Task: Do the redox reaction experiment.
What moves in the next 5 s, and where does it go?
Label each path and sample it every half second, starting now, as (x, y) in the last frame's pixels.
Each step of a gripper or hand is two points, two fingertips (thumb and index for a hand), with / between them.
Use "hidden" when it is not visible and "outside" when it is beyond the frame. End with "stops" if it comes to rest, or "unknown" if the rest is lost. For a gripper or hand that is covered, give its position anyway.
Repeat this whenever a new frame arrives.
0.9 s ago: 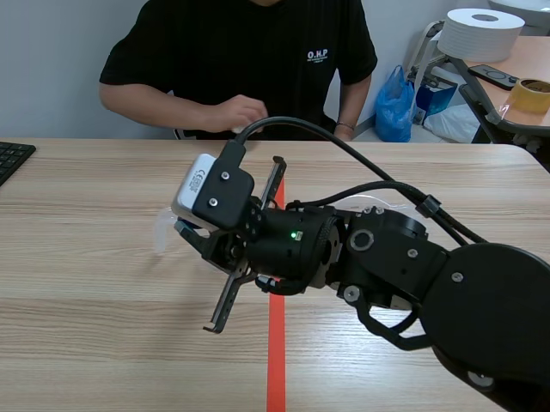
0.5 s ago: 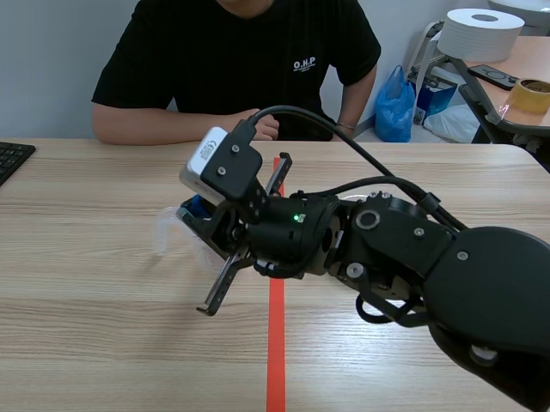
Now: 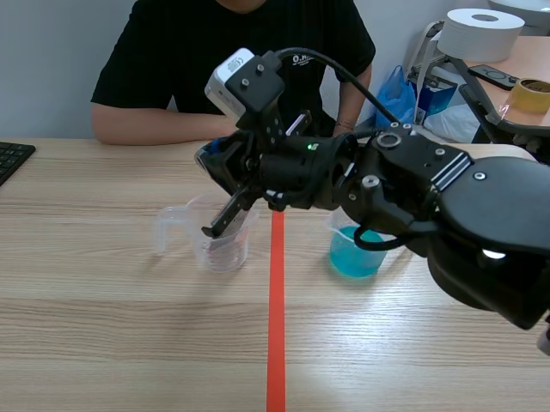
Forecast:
metal plate with red clip: (234, 231) (234, 231) (234, 231) (234, 231) (234, 231) (234, 231) (234, 231) (234, 231) (234, 231) (235, 226) (242, 202)
robot's right gripper: (203, 156)/(203, 156) (191, 119)/(191, 119) outside outside (238, 84)/(267, 52) (313, 152)/(349, 78) (303, 230)/(331, 146) (276, 263)/(302, 183) (251, 236)/(270, 174) (259, 206)/(260, 204) (243, 192)/(244, 190)

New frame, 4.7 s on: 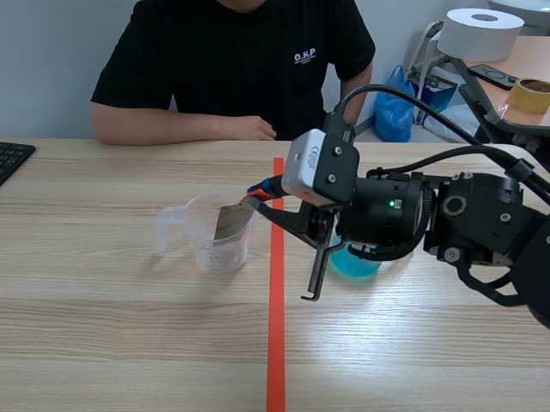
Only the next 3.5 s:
metal plate with red clip: (235, 222) (247, 188) (258, 153) (285, 122) (364, 112) (388, 134) stops
human hand on the left: (266, 130)/(276, 136) (266, 130)/(276, 136) (266, 130)/(276, 136) (267, 127)/(277, 133) (258, 119)/(269, 124) (168, 135)/(174, 137) (45, 145)/(26, 157) (28, 150)/(3, 167)
robot's right gripper: (253, 202)/(254, 200) (228, 177)/(229, 175) (236, 87)/(237, 85) (309, 46)/(310, 45) (406, 32)/(407, 30) (422, 62)/(424, 61) stops

